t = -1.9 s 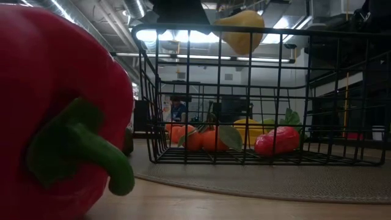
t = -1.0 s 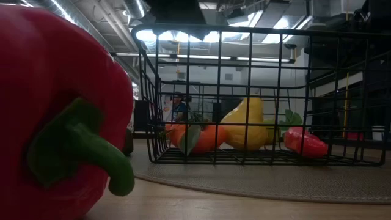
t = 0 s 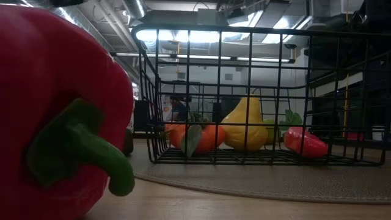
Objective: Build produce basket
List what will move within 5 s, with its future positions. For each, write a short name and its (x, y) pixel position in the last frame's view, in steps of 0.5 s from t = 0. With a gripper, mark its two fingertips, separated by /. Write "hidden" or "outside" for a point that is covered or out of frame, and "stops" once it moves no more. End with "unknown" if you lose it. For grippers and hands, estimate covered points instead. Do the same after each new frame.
bunch of dark grapes: hidden hidden hidden hidden hidden hidden hidden (54, 11) (88, 10) (145, 8) (201, 6)

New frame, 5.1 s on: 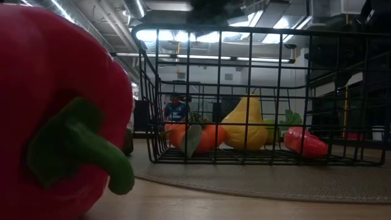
yellow pear: (246, 125) (262, 129) (266, 130) stops
oranges with leaves: (196, 137) (191, 136) stops
bunch of dark grapes: (213, 6) (226, 114) (234, 131) (233, 131) (233, 131) (233, 131) (233, 131) (233, 131) (233, 131) (228, 131) (227, 131)
large red bell pepper: (52, 115) (52, 115) (52, 115) (52, 115) (52, 115) (52, 115) (52, 115) (54, 124) (77, 127) (81, 127) (81, 127)
green cucumber: (116, 142) (116, 142) (116, 142) (116, 142) (116, 142) (116, 142) (116, 142) (116, 142) (122, 141) stops

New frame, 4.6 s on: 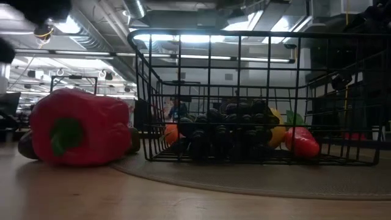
small red pepper: (302, 142) (302, 142) (305, 142) (311, 142) stops
bunch of dark grapes: (227, 131) (227, 131) (230, 131) (239, 131) stops
large red bell pepper: (81, 127) (81, 127) (82, 127) (84, 128) (84, 128) (84, 128) (84, 128) (96, 129) (101, 129) stops
green cucumber: (124, 141) (124, 141) (126, 141) (132, 141) (133, 141) (133, 141) (133, 141) (138, 141) stops
black wire basket: (260, 99) (260, 99) (263, 99) (272, 99) stops
left gripper: outside outside (107, 63)/(111, 58) (134, 73)/(138, 70) (101, 73)/(106, 71) (52, 58)/(57, 55) (45, 68)/(54, 65) (64, 113)/(73, 110) (50, 91)/(60, 90) (52, 48)/(59, 46) (11, 116)/(18, 111)

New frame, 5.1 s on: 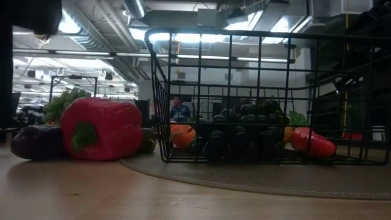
purple eggplant: (50, 143) (58, 141) (64, 139) stops
left gripper: (0, 134)/(7, 130) (31, 126)/(38, 122) (63, 96)/(68, 93) (84, 76)/(90, 74) (78, 79)/(87, 78) (65, 78)/(74, 77) (77, 83)/(87, 83) (75, 91)/(84, 90) (45, 76)/(50, 76) (83, 93)/(95, 87) (94, 97)/(104, 90)

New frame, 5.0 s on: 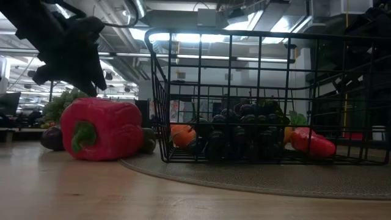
purple eggplant: (64, 139) (63, 138) (59, 137) (55, 137) (40, 137) (38, 119) (112, 65) (186, 12) (218, 7) (233, 16) (246, 42)
left gripper: (94, 97)/(104, 90) (85, 122)/(101, 117) (84, 137)/(106, 132) (76, 142)/(101, 138) (60, 142)/(72, 139) (60, 125)/(72, 122) (117, 69)/(135, 66) (175, 14)/(198, 11) (184, 11)/(222, 7) (192, 24)/(235, 18) (194, 38)/(249, 28)

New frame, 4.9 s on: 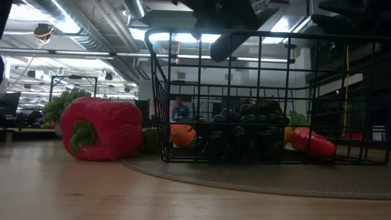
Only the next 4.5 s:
large red bell pepper: (101, 129) (101, 129) (101, 129) (101, 129) (101, 129) (101, 129) (102, 129) (103, 129) (125, 129) (133, 129)
purple eggplant: (241, 34) (267, 74) (294, 113) (299, 121) stops
left gripper: (197, 40)/(252, 29) (185, 30)/(236, 24) (174, 21)/(221, 19) (152, 21)/(188, 20) (128, 24)/(150, 22) (104, 26)/(111, 24) (89, 69)/(95, 66) (77, 122)/(84, 119) (110, 115)/(117, 106) (120, 114)/(128, 106)
right gripper: (312, 18)/(319, 5) (310, 22)/(318, 9) (309, 26)/(317, 13) (309, 28)/(317, 15) (308, 28)/(316, 16) (308, 29)/(316, 16) (308, 30)/(316, 17) (308, 30)/(316, 18) (307, 31)/(314, 20) (307, 32)/(314, 21)

